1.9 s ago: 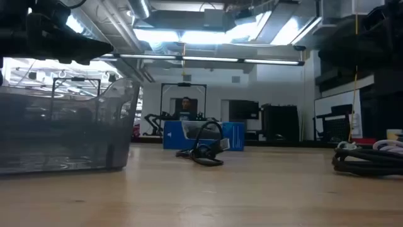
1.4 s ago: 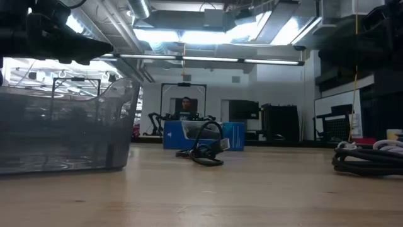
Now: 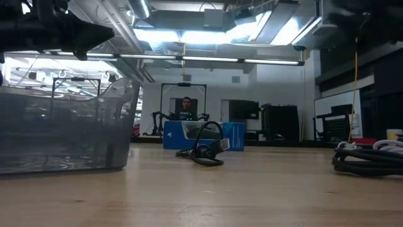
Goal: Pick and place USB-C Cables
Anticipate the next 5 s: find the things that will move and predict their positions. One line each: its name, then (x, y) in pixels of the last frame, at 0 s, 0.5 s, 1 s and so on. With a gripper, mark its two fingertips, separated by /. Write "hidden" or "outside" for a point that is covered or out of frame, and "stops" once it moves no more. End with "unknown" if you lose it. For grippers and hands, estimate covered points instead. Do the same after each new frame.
robot's right gripper: outside/(342, 7) outside (300, 56)/(310, 57) (335, 115)/(347, 113) (349, 128)/(362, 125) (344, 136)/(356, 135) (360, 138)/(375, 136) (360, 138)/(375, 136) (354, 138)/(369, 137) (348, 137)/(364, 136) (356, 155)/(374, 154)

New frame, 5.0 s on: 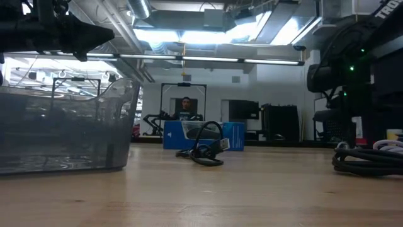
white coiled USB cable: (349, 151) (346, 151) (341, 150) (327, 147) (309, 142) (268, 96) (246, 35) (232, 9) hidden hidden hidden
robot's right gripper: (356, 155)/(374, 154) (346, 158)/(362, 159) (342, 158)/(358, 160) (349, 159)/(350, 159) (325, 153)/(325, 153) (267, 111)/(267, 111) (244, 43)/(244, 43) outside outside outside (95, 12)/(95, 14)

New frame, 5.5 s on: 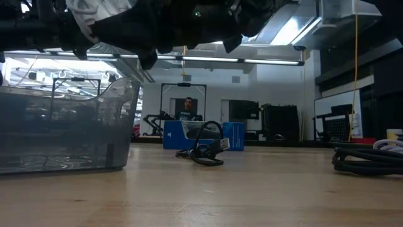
white coiled USB cable: (84, 18) (43, 146) (44, 149) stops
robot's left gripper: (114, 31)/(113, 29) (114, 31)/(113, 29) (114, 31)/(113, 29) (114, 32)/(114, 31) (114, 32)/(114, 31) (114, 32)/(114, 31) (115, 36)/(114, 35) (115, 36)/(114, 34) (100, 30)/(97, 27) (94, 68)/(91, 65) (93, 85)/(93, 84)
robot's right gripper: (87, 33)/(87, 35) (89, 33)/(89, 40) (113, 36)/(113, 43) (201, 98)/(200, 103) (295, 138)/(292, 139) (331, 117)/(327, 118) outside outside outside/(399, 85) outside outside

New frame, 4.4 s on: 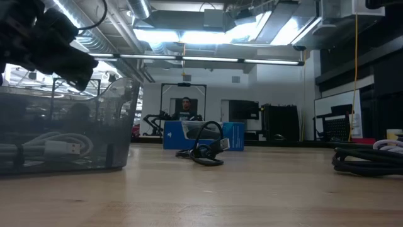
white coiled USB cable: (44, 149) (44, 149) (44, 149) (44, 149) (44, 149) (44, 149) (44, 149) (44, 149) (44, 149) (44, 149) (95, 149)
pale pink coiled USB cable: (390, 149) (390, 149) (390, 149) (388, 150) (368, 149) (300, 102) (239, 33) hidden hidden (39, 143) (95, 145)
translucent gray plastic bin: (65, 129) (65, 129) (65, 129) (65, 129) (65, 129) (65, 129) (65, 129) (65, 129) (65, 129) (65, 129) (90, 128)
robot's left gripper: (96, 65)/(93, 62) (93, 85)/(93, 84) (94, 85)/(92, 84) (97, 86)/(96, 85) stops
robot's right gripper: outside outside outside outside (394, 188)/(395, 186) (291, 108)/(292, 108) outside outside (45, 40)/(51, 47) (50, 52)/(61, 63) (108, 116)/(121, 126)

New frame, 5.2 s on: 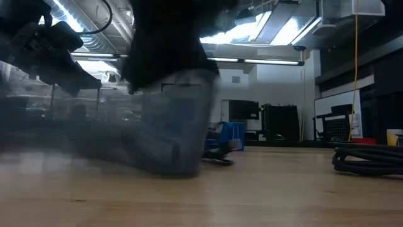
white coiled USB cable: (129, 149) (145, 151) (140, 151) (120, 151) (101, 151) (79, 151) (72, 151) (72, 151) (74, 151) (76, 150) (78, 150)
pale pink coiled USB cable: (133, 146) (148, 148) (141, 149) (118, 150) (96, 150) (68, 150) (60, 148) (60, 147) (56, 147) (49, 147) (43, 147)
translucent gray plastic bin: (106, 128) (108, 128) (102, 128) (93, 127) (83, 127) (74, 125) (72, 124) (72, 124) (70, 122) (67, 121) (65, 119)
robot's right gripper: (115, 86)/(127, 95) (188, 51)/(196, 53) (239, 117)/(247, 114) (172, 115)/(181, 115) (175, 106)/(184, 107) (154, 96)/(167, 103) (138, 79)/(152, 88) (149, 109)/(166, 117) (96, 99)/(116, 111) (177, 99)/(191, 105) (227, 60)/(233, 60)

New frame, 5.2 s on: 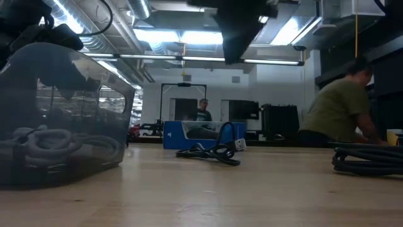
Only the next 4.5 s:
short black USB cable: (214, 148) (214, 148) (214, 148) (214, 148) (214, 148) (206, 151) (224, 150) (242, 148) hidden hidden
robot's right gripper: (230, 69)/(236, 68) (256, 116)/(261, 113) (243, 98)/(249, 97) (205, 88)/(212, 90) (196, 121)/(204, 123) (195, 163)/(205, 167) (214, 173)/(222, 174) (247, 169)/(253, 167) (235, 134)/(236, 134) (134, 0)/(134, 1)

